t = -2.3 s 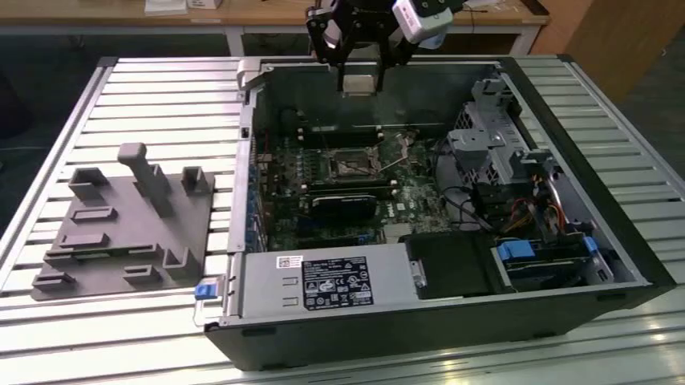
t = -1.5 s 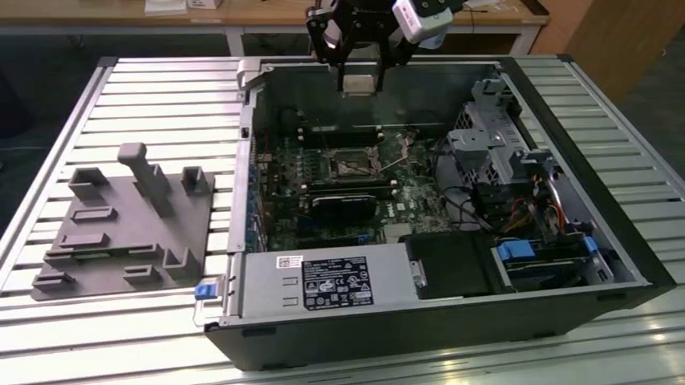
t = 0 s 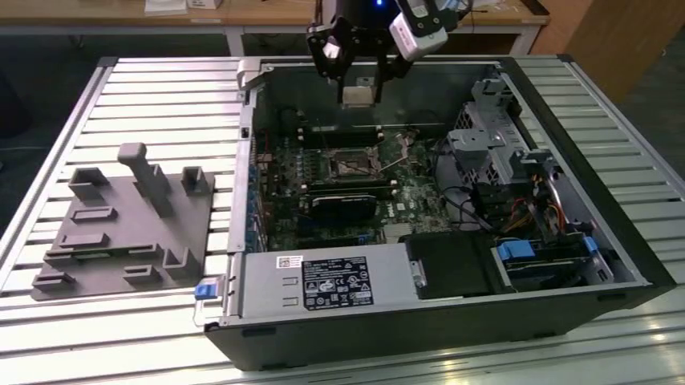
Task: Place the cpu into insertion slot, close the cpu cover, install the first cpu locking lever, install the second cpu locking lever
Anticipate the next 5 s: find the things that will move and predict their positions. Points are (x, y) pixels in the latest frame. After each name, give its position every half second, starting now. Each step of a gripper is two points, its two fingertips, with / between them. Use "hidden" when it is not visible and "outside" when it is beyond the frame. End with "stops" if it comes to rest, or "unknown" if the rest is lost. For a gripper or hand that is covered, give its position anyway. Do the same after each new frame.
silver CPU chip: (358, 96) (358, 100) (359, 104) (360, 109) (360, 113) (360, 117) (360, 121) (360, 125) (361, 129) (360, 132) (358, 135)
gripper: (374, 109)/(344, 110) (375, 112)/(345, 113) (376, 115)/(346, 116) (376, 119)/(347, 120) (375, 123)/(347, 123) (376, 126)/(347, 127) (375, 130)/(347, 131) (375, 133)/(348, 134) (375, 136)/(348, 138) (375, 139)/(348, 141) (374, 142)/(347, 143)

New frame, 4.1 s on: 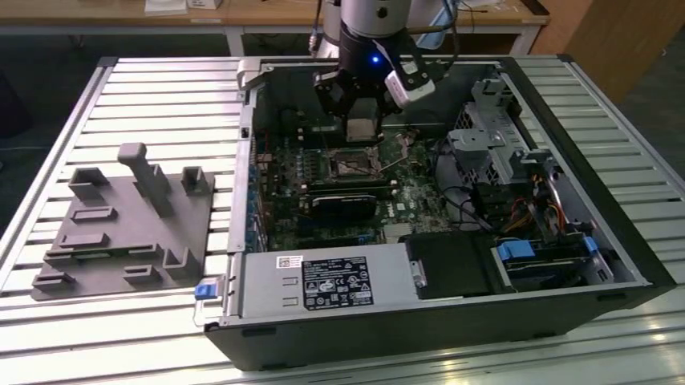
silver CPU chip: (361, 129) (359, 133) (358, 136) (357, 138) (356, 140) (356, 142) stops
gripper: (375, 137)/(348, 138) (375, 140)/(348, 141) (373, 142)/(346, 144) (371, 145)/(345, 147) (371, 148)/(345, 150) (371, 149)/(344, 151) (371, 150)/(345, 151) (372, 152)/(345, 150) stops

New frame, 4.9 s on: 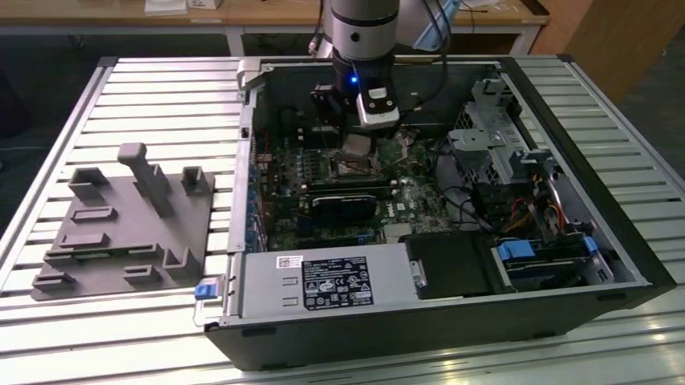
gripper: (373, 156)/(347, 150) (373, 157)/(348, 150) (373, 159)/(349, 149) (372, 160)/(350, 149) (372, 162)/(351, 149) (372, 163)/(352, 149) (371, 165)/(353, 150) (370, 166)/(354, 150) stops

